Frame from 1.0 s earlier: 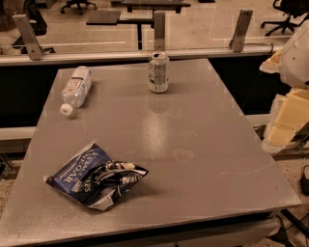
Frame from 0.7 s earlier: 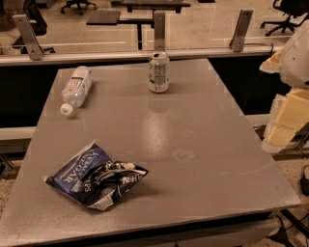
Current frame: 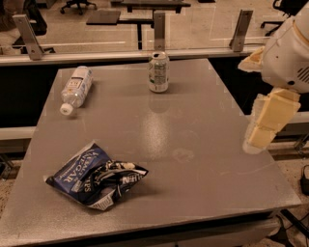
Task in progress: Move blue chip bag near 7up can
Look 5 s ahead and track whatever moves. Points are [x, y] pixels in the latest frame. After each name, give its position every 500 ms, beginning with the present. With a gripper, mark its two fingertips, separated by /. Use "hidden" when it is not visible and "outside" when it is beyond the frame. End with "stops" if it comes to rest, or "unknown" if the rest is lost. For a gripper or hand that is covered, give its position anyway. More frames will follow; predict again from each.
blue chip bag: [95, 178] [95, 178] [95, 178] [95, 178] [95, 178] [95, 178] [95, 178] [96, 173] [104, 159] [122, 136] [140, 113]
robot gripper with yellow fingers: [251, 150]/[239, 67] [213, 166]/[201, 80] [182, 186]/[171, 99] [158, 199]/[151, 112] [137, 207]/[134, 121] [129, 211]/[127, 127] [123, 209]/[122, 134] [117, 186]/[118, 156] [123, 165]/[123, 152] [139, 140]/[141, 128] [156, 115]/[158, 104]

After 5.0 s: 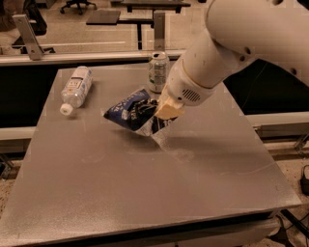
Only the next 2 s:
blue chip bag: [140, 113] [155, 104] [169, 97] [171, 100] [173, 103]
robot gripper with yellow fingers: [156, 115]/[158, 104] [168, 105]/[171, 94] [181, 98]/[183, 88] [182, 108]/[186, 85] [182, 117]/[189, 82]

